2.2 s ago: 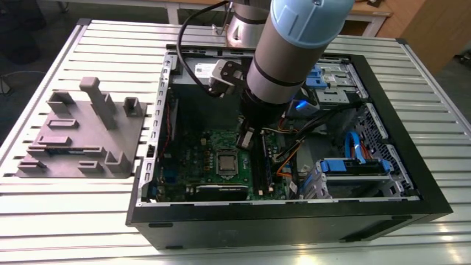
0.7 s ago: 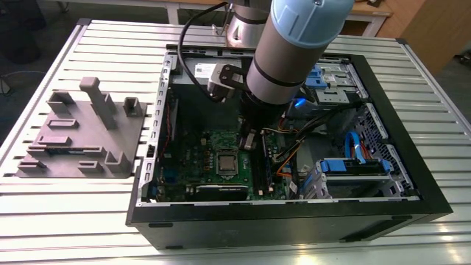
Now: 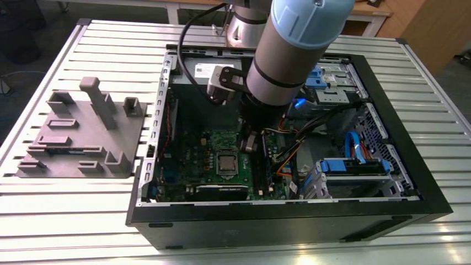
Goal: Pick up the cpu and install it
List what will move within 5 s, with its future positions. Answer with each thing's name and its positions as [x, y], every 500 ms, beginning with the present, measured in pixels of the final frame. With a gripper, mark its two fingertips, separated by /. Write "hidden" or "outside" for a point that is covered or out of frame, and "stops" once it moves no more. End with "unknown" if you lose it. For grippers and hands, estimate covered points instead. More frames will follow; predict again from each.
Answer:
gripper: [244, 147]/[244, 147] [244, 147]/[244, 148] [244, 148]/[244, 148] [244, 148]/[244, 148] [244, 148]/[244, 148] [243, 149]/[243, 149] [243, 151]/[243, 151] [244, 154]/[244, 154] [244, 156]/[244, 156] [244, 159]/[244, 159] [243, 162]/[243, 162]

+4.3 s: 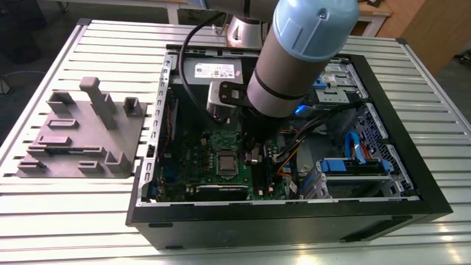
gripper: [244, 158]/[244, 158] [243, 161]/[243, 161] [243, 163]/[243, 163] [243, 164]/[243, 164] [244, 165]/[244, 165] [243, 167]/[243, 167] [243, 170]/[243, 170] stops

